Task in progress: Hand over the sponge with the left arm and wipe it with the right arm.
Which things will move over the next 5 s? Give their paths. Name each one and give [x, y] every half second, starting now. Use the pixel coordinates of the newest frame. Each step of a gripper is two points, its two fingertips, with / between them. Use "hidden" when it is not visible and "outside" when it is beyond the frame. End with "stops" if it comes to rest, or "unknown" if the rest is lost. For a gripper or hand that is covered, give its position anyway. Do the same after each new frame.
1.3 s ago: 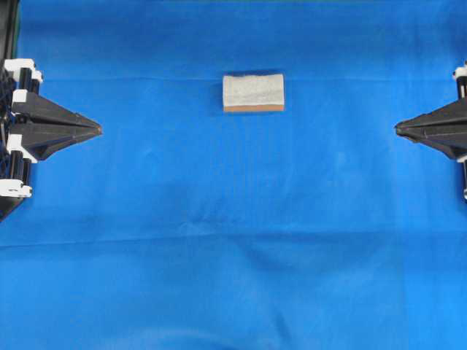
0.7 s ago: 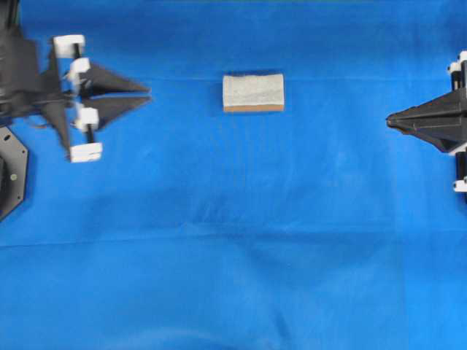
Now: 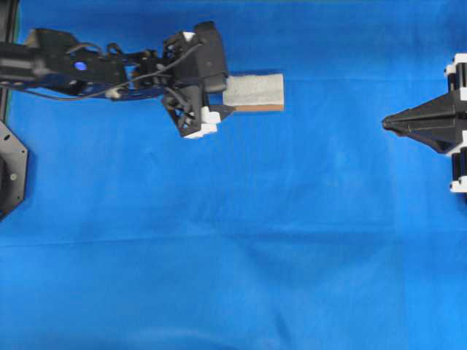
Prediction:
grey and orange sponge: [253, 93] [254, 93] [255, 94] [256, 98] [259, 113] [261, 129] [263, 141] [263, 141] [263, 142] [262, 142] [264, 139]
robot's left gripper: [231, 69]/[239, 116] [240, 70]/[248, 113] [241, 72]/[248, 112] [247, 88]/[250, 109] [250, 127]/[250, 151] [249, 130]/[249, 154] [249, 131]/[249, 154] [249, 131]/[248, 154] [248, 132]/[248, 153] [249, 136]/[249, 157] [233, 115]/[232, 166]
robot's right gripper: [392, 131]/[391, 115] [389, 133]/[388, 117] [386, 134]/[385, 118] [385, 135]/[385, 118] [374, 135]/[374, 119] [334, 152]/[333, 116] [288, 169]/[291, 115] [260, 169]/[266, 120] [258, 170]/[263, 124] [261, 154]/[263, 134] [275, 150]/[277, 130]

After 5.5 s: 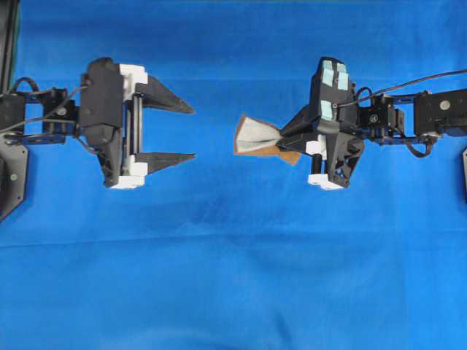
grey and orange sponge: [266, 139] [269, 152] [266, 154] [266, 128] [264, 122] [257, 175] [265, 133] [265, 122] [258, 151] [260, 143] [261, 136]
robot's right gripper: [277, 151]/[279, 130] [278, 163]/[280, 144] [274, 158]/[276, 140] [282, 100]/[287, 83] [270, 153]/[273, 136] [269, 202]/[269, 183] [276, 126]/[280, 109] [278, 118]/[282, 101] [269, 213]/[268, 194] [268, 186]/[269, 168] [271, 143]/[274, 125]

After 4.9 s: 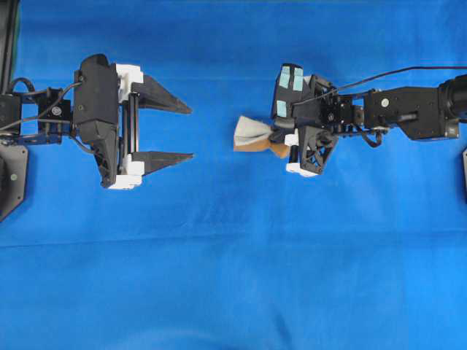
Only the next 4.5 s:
robot's left gripper: [191, 108]/[192, 161] [191, 108]/[192, 161] [191, 107]/[192, 160] [191, 108]/[192, 161] [191, 108]/[192, 161] [186, 107]/[187, 160] [125, 98]/[124, 155] [59, 100]/[55, 157] [61, 113]/[58, 166] [60, 111]/[57, 165]
robot's right gripper: [271, 142]/[274, 124] [268, 148]/[271, 130] [266, 161]/[271, 120] [264, 153]/[270, 106] [274, 154]/[278, 101] [280, 152]/[284, 98] [347, 138]/[352, 78] [418, 139]/[423, 81] [419, 151]/[421, 96] [419, 150]/[422, 95]

